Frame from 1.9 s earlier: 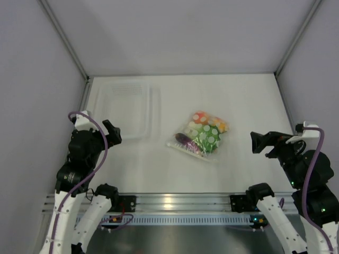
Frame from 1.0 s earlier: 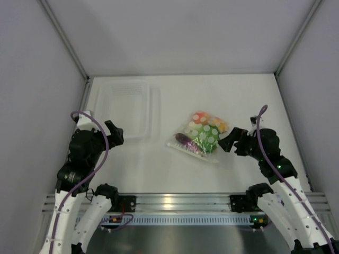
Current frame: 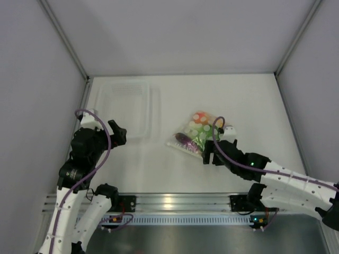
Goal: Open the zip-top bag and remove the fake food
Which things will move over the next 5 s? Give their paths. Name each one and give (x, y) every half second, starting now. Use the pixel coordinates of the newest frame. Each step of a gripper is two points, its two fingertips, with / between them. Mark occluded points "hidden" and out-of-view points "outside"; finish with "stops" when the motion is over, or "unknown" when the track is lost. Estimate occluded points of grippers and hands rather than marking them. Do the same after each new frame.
clear polka-dot zip-top bag: (200, 136) (200, 136) (201, 135) (202, 132) (205, 129) (200, 130) (196, 137) (197, 145) (197, 145) (202, 152) (206, 154)
purple toy eggplant: (188, 143) (188, 143) (188, 142) (190, 140) (192, 136) (186, 131) (186, 128) (187, 134) (188, 133) (193, 139) (196, 142)
green toy lettuce: (204, 136) (204, 136) (205, 134) (207, 131) (209, 129) (205, 130) (200, 140) (199, 152) (200, 151) (204, 157) (206, 160)
red-orange toy fruit: (200, 118) (200, 118) (201, 117) (201, 115) (204, 111) (198, 116) hidden hidden hidden hidden hidden
yellow-orange toy food: (219, 125) (219, 125) (220, 123) (220, 120) (223, 117) (218, 124) hidden (211, 163) (213, 163) (220, 170) hidden
robot's left gripper: (106, 134)/(125, 130) (107, 134)/(126, 130) (107, 134)/(126, 130) (107, 134)/(125, 130) (107, 134)/(125, 130) (107, 134)/(125, 130) (129, 132)/(144, 134) (147, 127)/(154, 135) (157, 124)/(164, 139) (167, 116)/(172, 133) (176, 129)/(177, 135)
robot's right gripper: (203, 155)/(219, 154) (199, 158)/(216, 151) (200, 155)/(212, 148) (206, 150)/(213, 145) (210, 147)/(210, 147) (203, 145)/(203, 145) (203, 140)/(203, 140) (207, 142)/(207, 142) (212, 142)/(212, 141) (217, 147)/(217, 147) (221, 147)/(221, 147)

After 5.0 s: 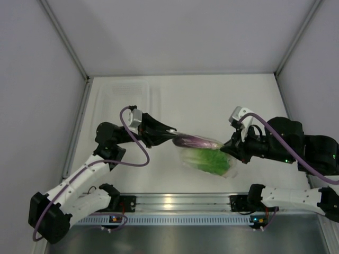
clear polka-dot zip-top bag: (206, 155) (207, 155) (196, 159) (202, 158) (195, 153) (196, 157) (197, 155) (198, 154) (196, 152) (190, 143) (185, 137)
purple toy eggplant: (196, 142) (198, 143) (193, 152) (198, 150) (195, 148) (197, 151) (197, 148) (198, 147) (197, 145) (189, 135) (183, 129)
green toy lettuce: (207, 160) (208, 160) (194, 164) (201, 164) (193, 156) (194, 162) (195, 160) (197, 160) (195, 158) (189, 149) (184, 143)
red-orange toy fruit: hidden hidden (174, 153) (182, 153) (178, 145) (176, 149) (177, 146) (177, 145) (176, 143) (172, 135) (169, 130)
robot's left gripper: (176, 130)/(177, 135) (177, 135)/(177, 135) (185, 138)/(185, 138) (187, 133)/(187, 133) (189, 136)/(189, 136) (191, 134)/(191, 134) (193, 132)/(193, 132) (192, 131)/(192, 131) (192, 132)/(192, 132) (184, 119)/(184, 119) (173, 107)/(173, 107)
robot's right gripper: (221, 147)/(221, 147) (223, 147)/(223, 147) (217, 152)/(225, 140) (197, 146)/(205, 134) (189, 138)/(195, 128) (186, 133)/(190, 126) (188, 131)/(191, 125) (189, 128)/(190, 126) (193, 129)/(193, 129) (199, 136)/(199, 135) (207, 146)/(207, 146)

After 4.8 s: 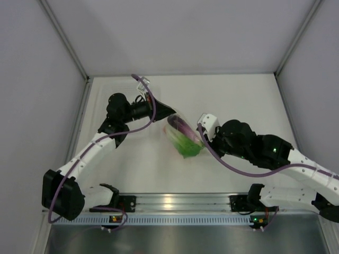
clear polka-dot zip-top bag: (185, 137) (186, 137) (187, 139) (188, 142) (190, 143) (191, 144) (192, 143) (199, 141) (210, 135) (204, 136) (206, 138)
purple toy eggplant: (183, 129) (182, 129) (182, 132) (183, 137) (183, 138) (184, 139) (185, 140) (194, 139) (199, 133) (191, 131) hidden
green toy lettuce: (184, 143) (185, 144) (186, 147) (187, 152) (188, 152) (189, 152) (189, 151) (201, 147) (211, 140) (204, 139) (207, 142)
robot's left gripper: (175, 110)/(175, 110) (170, 107)/(170, 107) (176, 118)/(176, 118) (175, 122)/(175, 122) (176, 123)/(176, 123) (176, 125)/(176, 125) (175, 124)/(176, 124) (170, 117)/(177, 117) (180, 135)/(193, 134) (176, 141)/(184, 140) (172, 144)/(180, 143)
robot's right gripper: (205, 143)/(205, 143) (213, 150)/(213, 150) (209, 152)/(211, 150) (203, 149)/(208, 143) (200, 134)/(206, 130) (198, 134)/(202, 130) (199, 134)/(199, 134) (209, 122)/(209, 122) (211, 118)/(211, 118) (209, 120)/(209, 120) (207, 123)/(207, 123)

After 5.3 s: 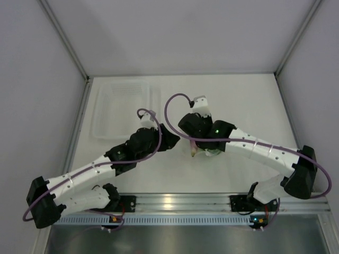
purple toy eggplant: (193, 142) (190, 144) (188, 145) (187, 147) (187, 147) (188, 147) (189, 147) (185, 144) (143, 122) (126, 106) (119, 106)
red-orange toy fruit: hidden hidden (213, 129) hidden hidden hidden (213, 128) (214, 126) (207, 129) (205, 129) (204, 129)
robot's left gripper: (172, 139)/(179, 137) (183, 147)/(191, 145) (185, 141)/(194, 143) (182, 143)/(193, 146) (179, 145)/(191, 150) (182, 149)/(190, 151) (186, 147)/(194, 149) (183, 151)/(189, 153) (144, 131)/(152, 129) (125, 111)/(132, 107) (120, 115)/(128, 110)
robot's right gripper: (204, 126)/(204, 126) (202, 126)/(202, 126) (200, 127)/(200, 127) (198, 127)/(198, 127) (198, 128)/(198, 128) (197, 130)/(197, 130) (195, 133)/(195, 133) (200, 130)/(200, 130) (206, 127)/(206, 127) (205, 128)/(205, 128) (202, 129)/(202, 129)

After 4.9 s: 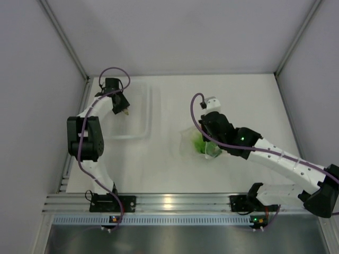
clear polka-dot zip-top bag: (203, 142) (203, 142) (203, 142) (203, 142) (204, 142) (206, 142) (211, 144) (214, 147) (215, 148) (210, 150) (206, 148)
purple toy eggplant: (119, 105) (121, 112) stops
green toy lettuce: (205, 144) (205, 144) (205, 144) (203, 144) (203, 143) (205, 144) (210, 146) (213, 150) (212, 151) (207, 152) (203, 150)
red-orange toy fruit: (204, 129) (204, 129) (203, 129) (201, 130) (201, 129) (203, 130) (210, 132) hidden (215, 138) (207, 140) (203, 137)
yellow-orange toy food: hidden hidden hidden (222, 148) (222, 148) hidden (227, 152) hidden (230, 158) (225, 156) (221, 152)
robot's left gripper: (121, 111)/(127, 107) (117, 113)/(130, 103) (127, 101)/(136, 89) (152, 115)/(161, 105) (177, 136)/(187, 134) (188, 145)/(199, 142) (192, 146)/(206, 142) (198, 149)/(213, 144) (183, 142)/(198, 138) (173, 137)/(187, 134) (167, 135)/(182, 134)
robot's right gripper: (203, 128)/(203, 128) (203, 129)/(203, 129) (203, 128)/(203, 128) (204, 127)/(204, 127) (204, 126)/(204, 126) (205, 127)/(205, 127) (208, 129)/(208, 129) (212, 138)/(212, 138) (216, 134)/(216, 134) (212, 134)/(212, 134) (207, 133)/(207, 133)

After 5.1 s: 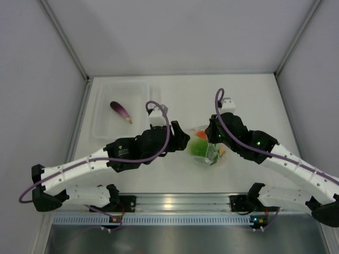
clear polka-dot zip-top bag: (206, 147) (201, 144) (198, 147) (209, 146) (212, 146) (214, 144) (215, 144) (214, 144) (212, 145) (209, 147) (211, 151)
green toy lettuce: (202, 149) (198, 149) (195, 151) (206, 150) (210, 151) (213, 151) (213, 151) (212, 149) (210, 148) (206, 150) (207, 156)
red-orange toy fruit: (202, 136) (202, 131) (200, 134) (208, 134) (211, 133) (214, 129) (217, 128) (216, 128) (213, 129) (210, 136) (210, 140)
yellow-orange toy food: (221, 151) (216, 149) (211, 154) (224, 152) (225, 153) hidden hidden hidden hidden (223, 153) (224, 153)
robot's left gripper: (176, 137)/(188, 136) (192, 133)/(202, 132) (186, 140)/(195, 140) (189, 145)/(205, 145) (193, 151)/(208, 148) (203, 152)/(216, 147) (209, 147)/(214, 145) (210, 147)/(211, 146) (206, 145)/(207, 145) (201, 152)/(203, 152) (199, 160)/(201, 161)
robot's right gripper: (206, 130)/(206, 130) (201, 128)/(201, 128) (200, 134)/(200, 134) (209, 131)/(209, 131) (208, 134)/(208, 134) (208, 137)/(208, 137) (208, 139)/(208, 139) (206, 140)/(206, 140) (209, 139)/(209, 139) (211, 137)/(211, 137) (208, 134)/(208, 134)

